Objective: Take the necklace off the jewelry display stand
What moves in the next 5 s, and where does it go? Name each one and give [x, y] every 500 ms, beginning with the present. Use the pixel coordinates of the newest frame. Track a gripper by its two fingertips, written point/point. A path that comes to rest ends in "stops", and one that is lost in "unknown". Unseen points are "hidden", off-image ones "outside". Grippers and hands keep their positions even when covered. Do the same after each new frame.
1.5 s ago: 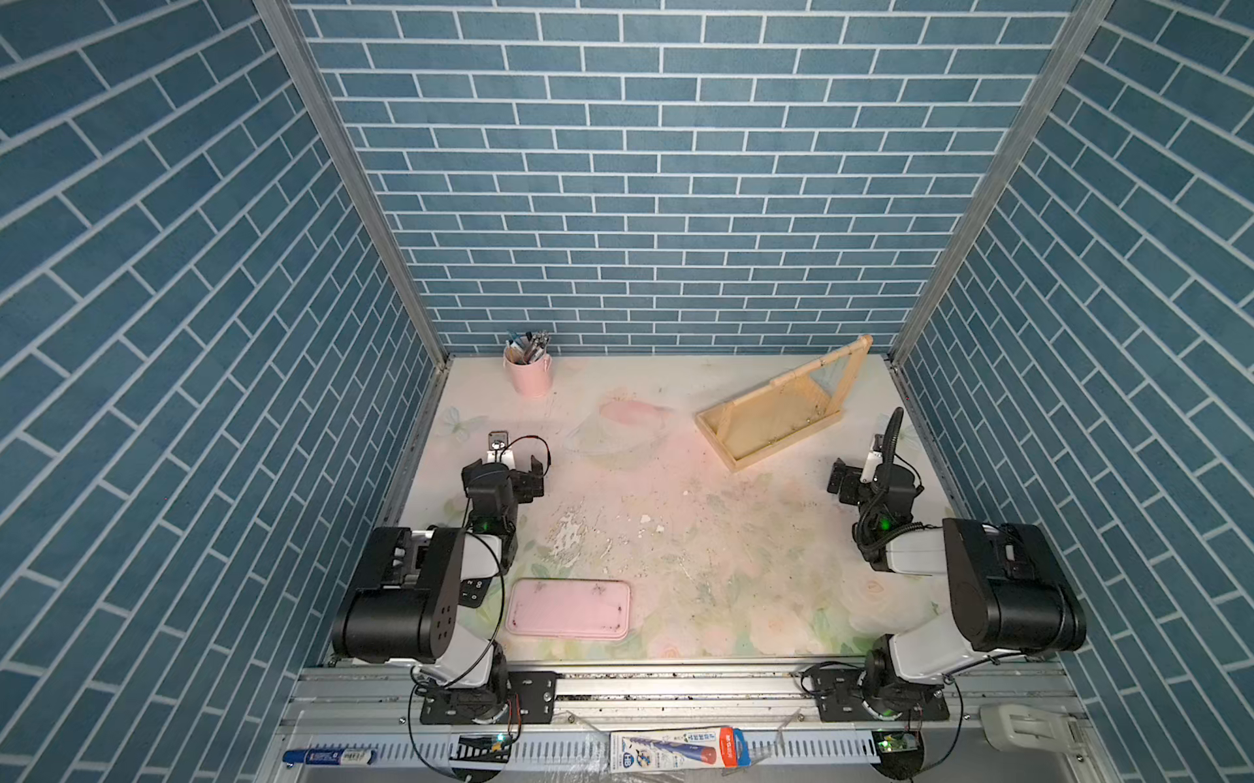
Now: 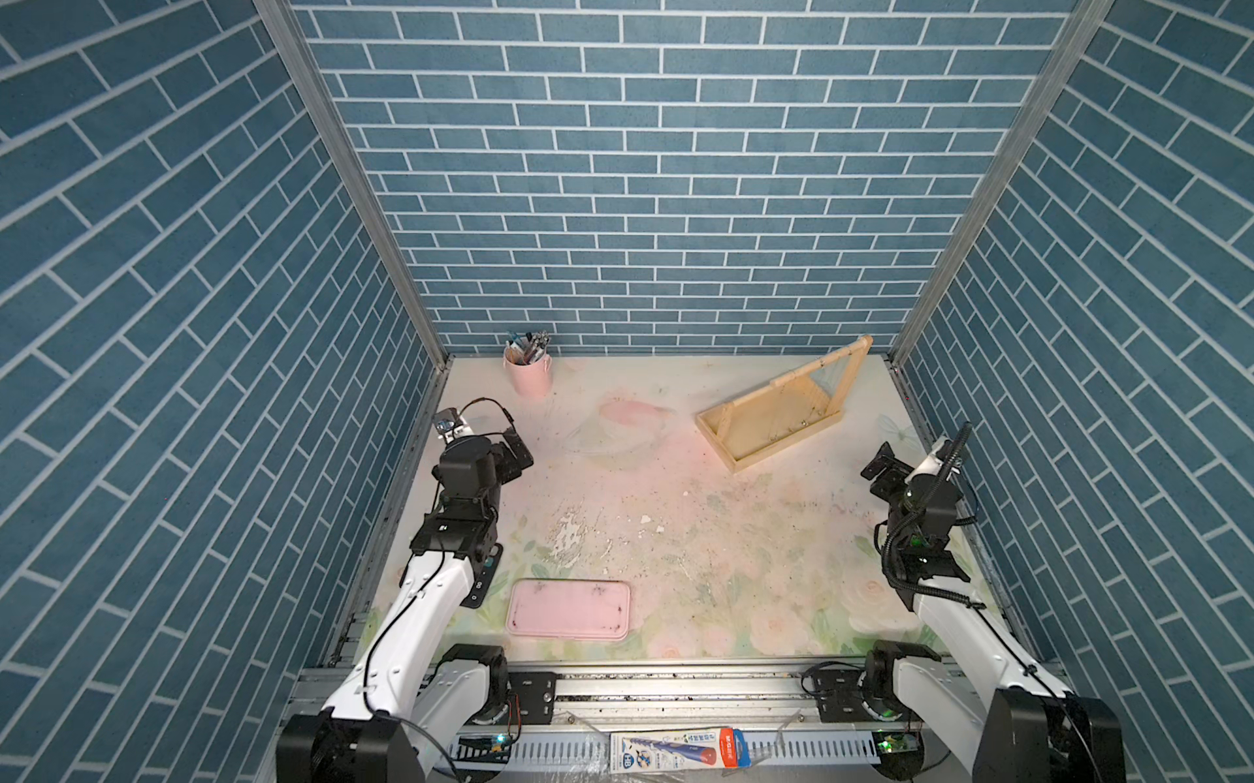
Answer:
robot's left gripper: [467, 454]/[516, 431] [587, 433]/[641, 441] [643, 406]/[691, 436] [627, 417]/[677, 427] [669, 446]/[712, 450] stops
robot's right gripper: [886, 445]/[933, 473] [861, 450]/[904, 476] [810, 446]/[856, 459] [803, 452]/[845, 460] [790, 440]/[827, 444] [796, 400]/[817, 403] [789, 392]/[799, 393] [787, 388]/[793, 388] stops

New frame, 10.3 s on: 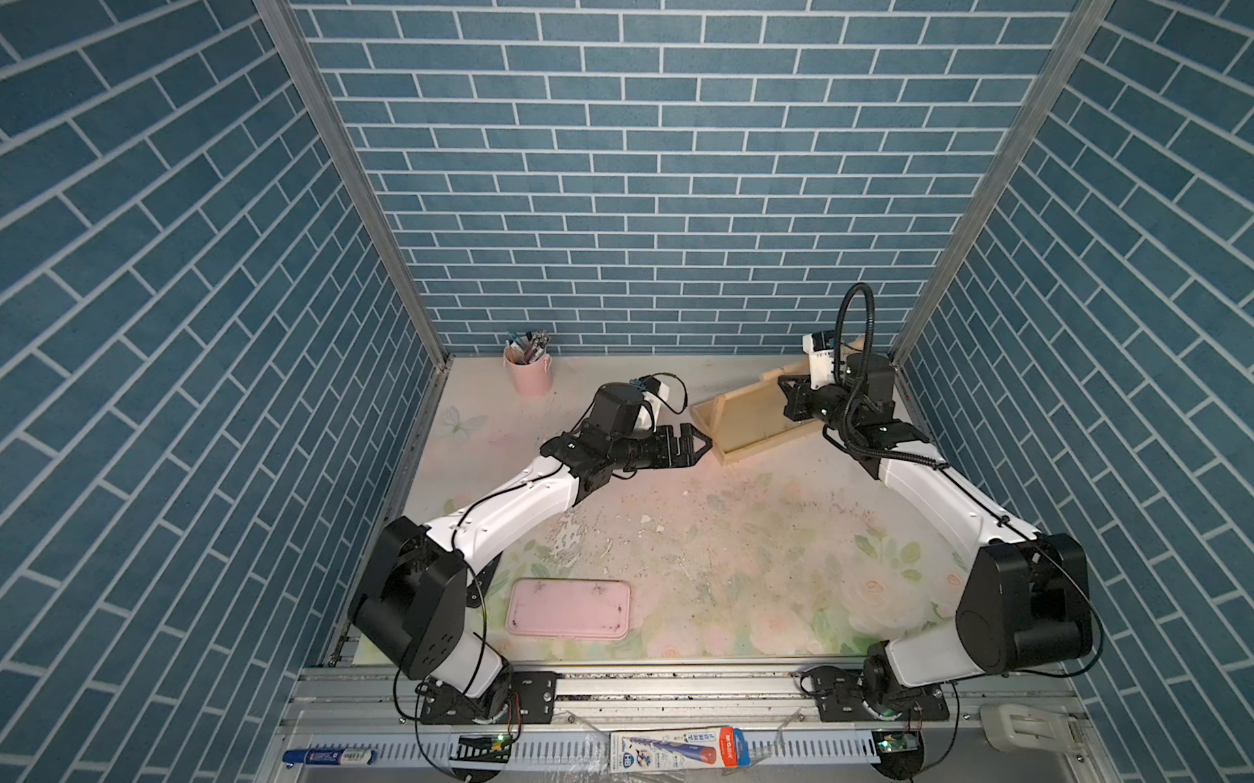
thin chain necklace: [778, 397] [776, 393] [770, 391] [760, 388] [749, 384] [734, 379] [717, 376] [701, 372] [688, 369] [678, 366] [667, 366]
robot's left gripper: [672, 447]/[711, 443] [673, 447]/[711, 443] [678, 445]/[714, 440] [676, 441]/[711, 432] [678, 435]/[709, 425] [683, 419]/[706, 411] [685, 419]/[704, 408] [674, 411]/[677, 388] [676, 406]/[675, 382] stops
robot's right gripper: [779, 380]/[780, 380] [777, 373]/[778, 373] [772, 368]/[773, 368] [763, 361]/[763, 361] [752, 350]/[752, 349] [736, 340]/[736, 340] [716, 334]/[716, 334] [701, 326]/[701, 326] [692, 326]/[692, 326] [679, 320]/[679, 320] [665, 319]/[666, 319]

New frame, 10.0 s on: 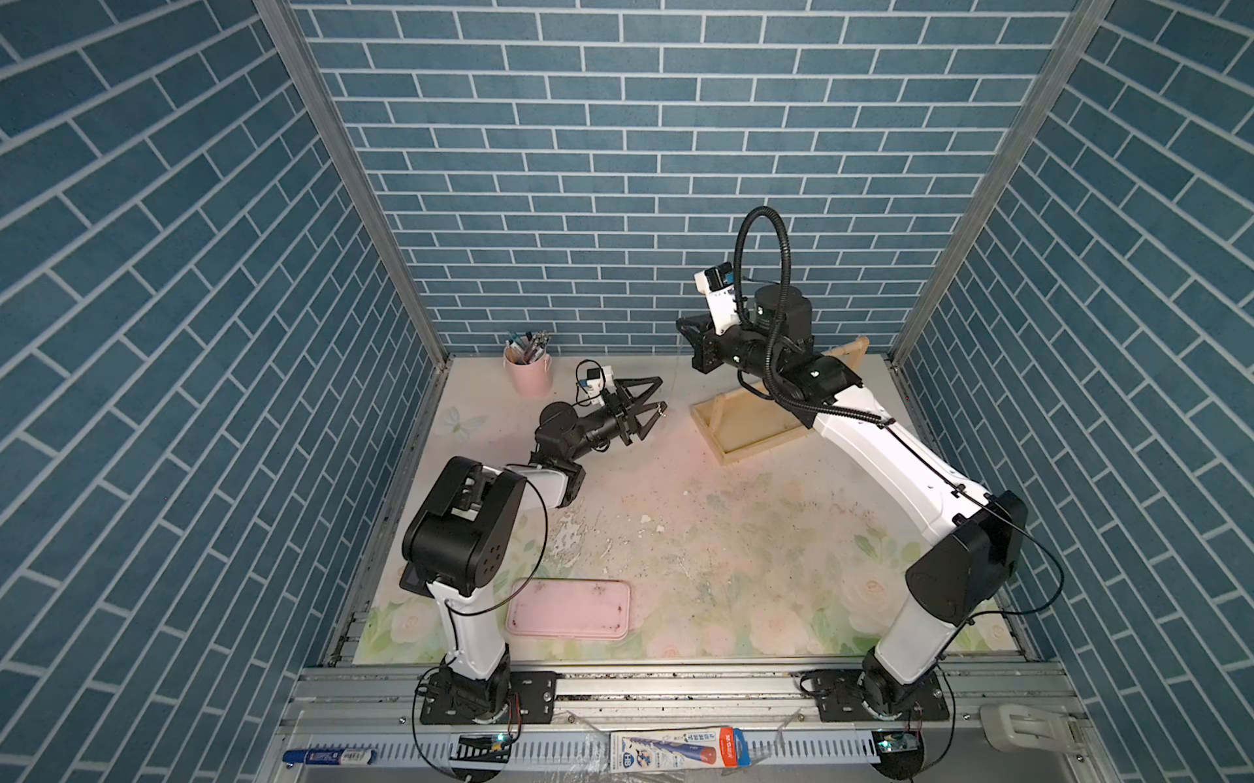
thin chain necklace: [672, 366] [673, 365] [674, 364] [674, 364] [674, 364] [672, 367] [652, 391] [633, 415] [605, 438] [580, 458] [568, 468]
robot's left gripper: [664, 403]/[660, 381] [664, 403]/[660, 381] [664, 399]/[661, 386] [664, 397]/[663, 390] [665, 396]/[664, 393] [666, 403]/[666, 402] [657, 417]/[657, 416] [627, 455]/[628, 454] [587, 481]/[588, 480] [569, 495]/[570, 494] [557, 505]/[558, 504]
robot's right gripper: [679, 323]/[680, 323] [683, 318]/[683, 318] [681, 319]/[682, 319] [682, 319]/[682, 319] [682, 319]/[682, 319] [683, 316]/[683, 316] [682, 335]/[682, 335] [645, 370]/[645, 370] [612, 397]/[612, 397] [585, 412]/[585, 412] [567, 427]/[568, 427]

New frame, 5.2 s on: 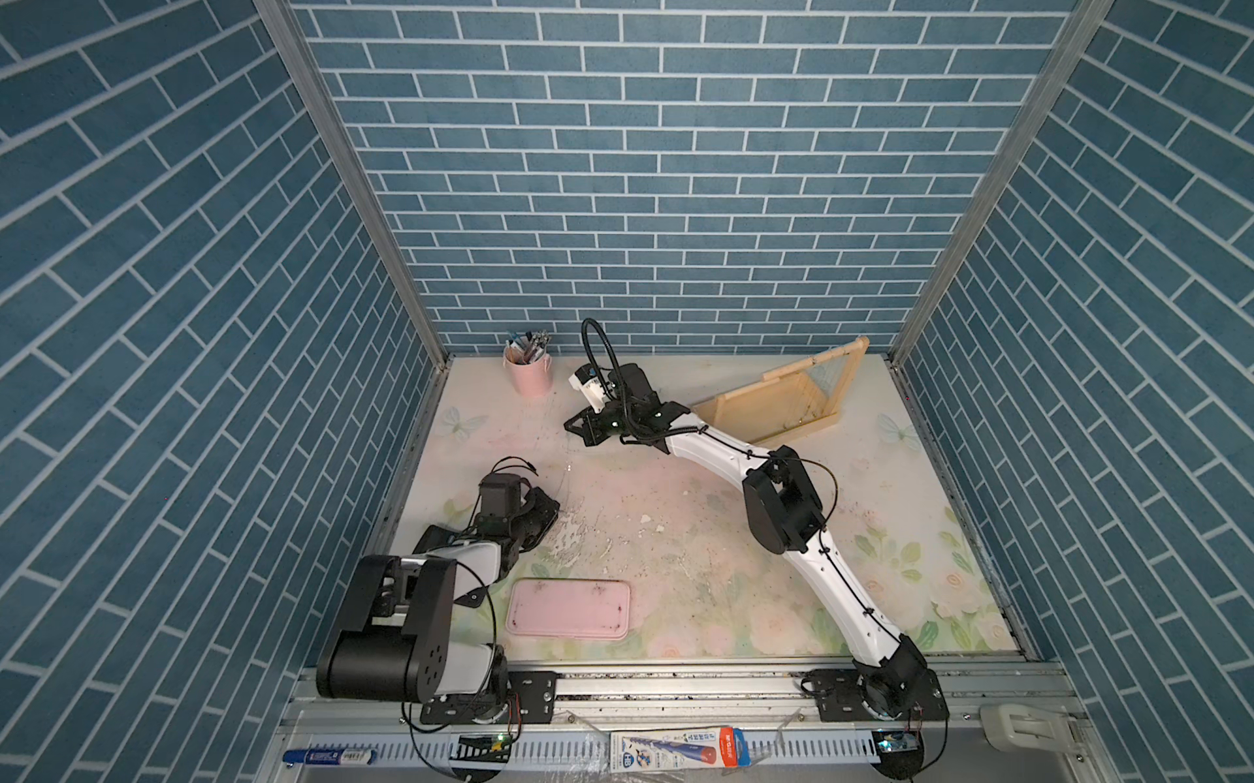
robot's left gripper: [558, 506]/[559, 505] [558, 509]/[559, 507] [556, 515]/[559, 512] [556, 507]/[558, 503] [551, 504]/[556, 497] [559, 500]/[569, 483] [568, 491]/[581, 473] [567, 498]/[581, 480] stops

